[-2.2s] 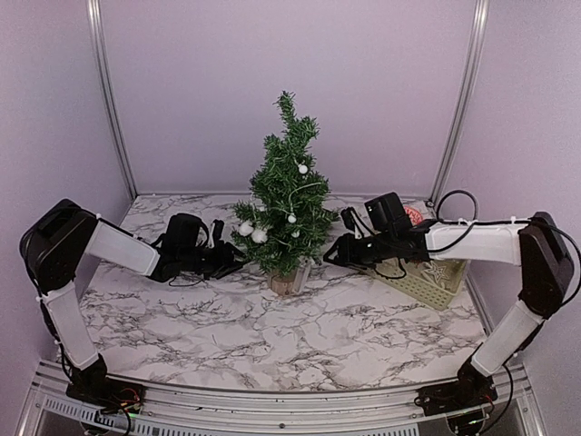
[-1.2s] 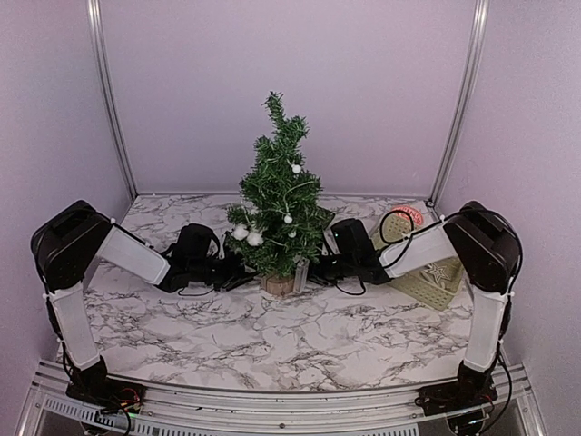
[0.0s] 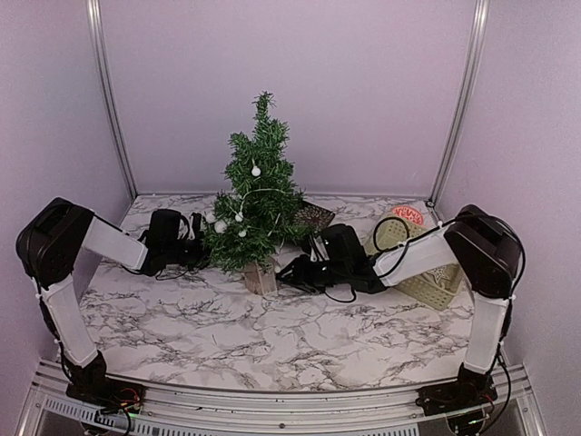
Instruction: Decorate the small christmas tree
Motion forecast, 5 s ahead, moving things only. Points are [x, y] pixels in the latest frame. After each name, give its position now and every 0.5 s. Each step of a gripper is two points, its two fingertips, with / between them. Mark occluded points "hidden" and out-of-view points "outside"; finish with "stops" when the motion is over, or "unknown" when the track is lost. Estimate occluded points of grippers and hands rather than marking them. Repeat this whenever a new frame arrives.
clear plastic battery box: [267, 281] [250, 279] [253, 279] stops
red reindeer ornament: hidden [418, 258] [418, 258] [418, 258] hidden hidden hidden [414, 244] [395, 233] [378, 241] [345, 262]
robot's left gripper: [223, 254]/[230, 247] [175, 237]/[190, 227] [170, 233]/[187, 225] [169, 233]/[187, 225] [170, 231]/[188, 223] [168, 231]/[187, 223] [169, 231]/[187, 224] [168, 230]/[187, 223] [164, 217]/[181, 210] [164, 227]/[176, 228] [183, 250]/[195, 258]
robot's right gripper: [277, 277]/[283, 281] [328, 247]/[337, 252] [396, 240]/[406, 244] [415, 250]/[425, 251] [413, 257]/[422, 258] [415, 259]/[419, 259] [422, 247]/[422, 247] [423, 224]/[423, 224] [406, 205]/[406, 205] [388, 214]/[388, 214] [354, 244]/[354, 244]

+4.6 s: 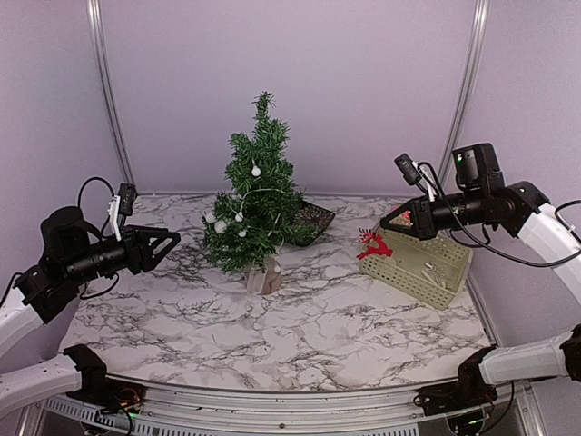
red reindeer ornament: [374, 244] [334, 269] [296, 279] [276, 269] [274, 269] [273, 268] [274, 268] [274, 267] [274, 268] stops
robot's left gripper: [168, 233]/[179, 237] [186, 251]/[197, 259] [194, 248]/[206, 256] [195, 244]/[207, 252] [196, 244]/[208, 253] [197, 246]/[210, 255] [199, 245]/[211, 254] [200, 247]/[212, 256] stops
robot's right gripper: [381, 224]/[381, 224] [339, 254]/[339, 254] [284, 263]/[284, 263] [269, 252]/[269, 252] [271, 250]/[271, 250] [274, 244]/[274, 244] [274, 242]/[274, 242] [277, 242]/[277, 242] [276, 240]/[276, 240] [274, 243]/[274, 243] [276, 246]/[278, 241]

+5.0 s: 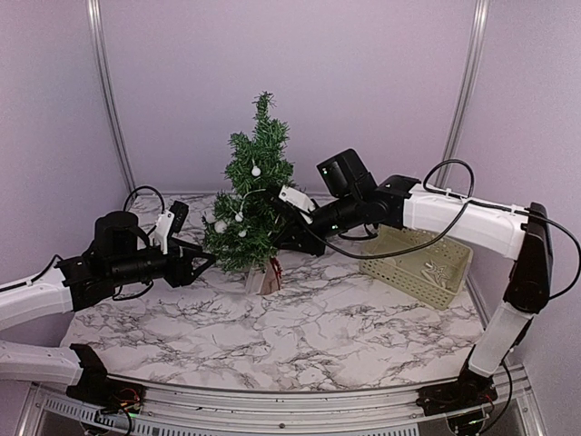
silver star tree topper: [436, 272] [436, 272] [436, 272] [436, 272] [436, 272] [436, 272] [433, 272] [428, 256] [411, 248] [379, 264] hidden
robot's left gripper: [202, 250]/[215, 259] [202, 250]/[215, 259] [194, 239]/[208, 245] [185, 235]/[199, 238] [188, 236]/[202, 238] [190, 235]/[204, 238] [191, 233]/[205, 236] [190, 229]/[205, 232] [176, 197]/[193, 207] [200, 202]/[213, 232] [299, 281]/[294, 312]
robot's right gripper: [276, 245]/[277, 241] [283, 248]/[285, 239] [324, 230]/[328, 225] [405, 219]/[414, 219] [424, 260]/[432, 258] [425, 264]/[432, 262] [424, 267]/[429, 265] [421, 256]/[423, 255] [416, 214]/[418, 214] [373, 241]/[374, 242] [341, 280]/[343, 280]

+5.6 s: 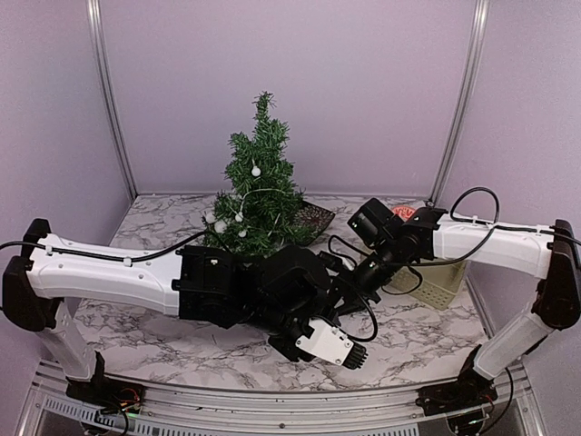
silver star tree topper: hidden hidden hidden [270, 161] [270, 154] [271, 146] [273, 146] [271, 175] [233, 143] [203, 114] [205, 114]
robot's left gripper: [338, 326]/[326, 348] [339, 342]/[339, 342] [332, 324]/[332, 324] [269, 159]/[269, 159] [258, 140]/[258, 140] [259, 135]/[259, 135] [255, 144]/[262, 148] [252, 170]/[256, 176] [249, 170]/[249, 170] [186, 102]/[187, 102] [193, 108]/[193, 108]
robot's right gripper: [322, 317]/[324, 317] [320, 322]/[322, 323] [313, 298]/[327, 306] [334, 212]/[344, 219] [318, 153]/[316, 145] [293, 158]/[290, 151] [291, 157]/[291, 157] [291, 186]/[291, 186] [287, 189]/[286, 181] [303, 139]/[311, 133] [283, 152]/[294, 145]

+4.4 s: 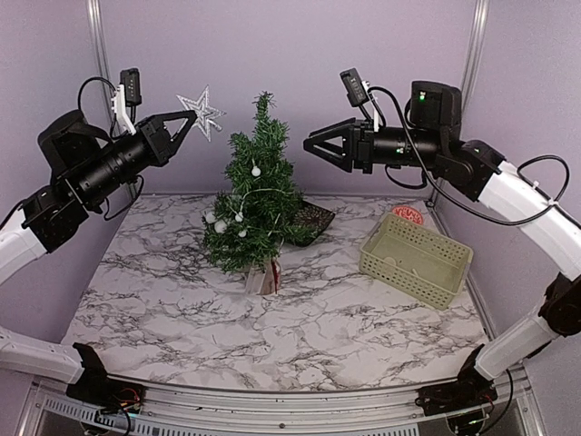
silver star tree topper: [202, 114] [205, 114] [207, 115] [209, 119] [210, 121] [207, 118] [206, 117] [213, 122] [215, 122] [214, 119] [217, 122]
robot's left gripper: [195, 115]/[195, 115] [190, 103]/[190, 103] [199, 116]/[199, 116] [201, 119]/[201, 119] [203, 124]/[203, 124] [208, 129]/[208, 129] [195, 116]/[195, 116] [207, 124]/[207, 124] stops
robot's right gripper: [304, 146]/[309, 140] [285, 147]/[297, 141] [279, 143]/[292, 136] [272, 137]/[287, 129] [270, 136]/[277, 130] [270, 135]/[273, 133] stops

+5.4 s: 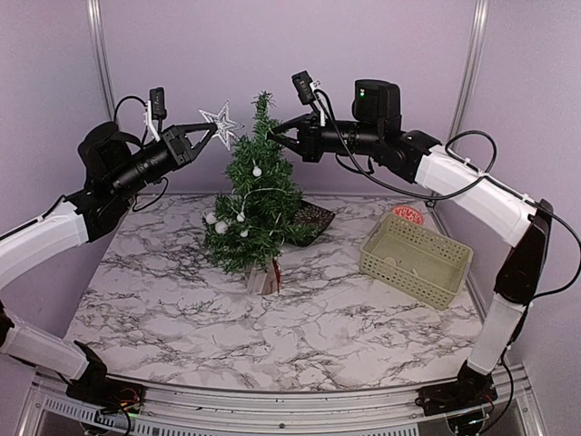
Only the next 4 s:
silver star tree topper: [221, 125] [226, 123] [248, 119] [251, 117] [240, 116] stops
robot's left gripper: [216, 128]/[216, 128] [221, 125]/[221, 124] [244, 121]/[244, 121] [245, 122]/[245, 122] [237, 132]/[246, 134] [204, 145]/[220, 146] [183, 194]/[199, 191] [189, 254]/[199, 250] [205, 260]/[213, 257]
robot's right gripper: [268, 135]/[268, 135] [268, 135]/[268, 135] [268, 135]/[268, 135] [267, 136]/[267, 136] [264, 137]/[264, 137] [263, 146]/[267, 142] [277, 148]/[289, 137] [319, 164]/[330, 163] [305, 190]/[313, 192]

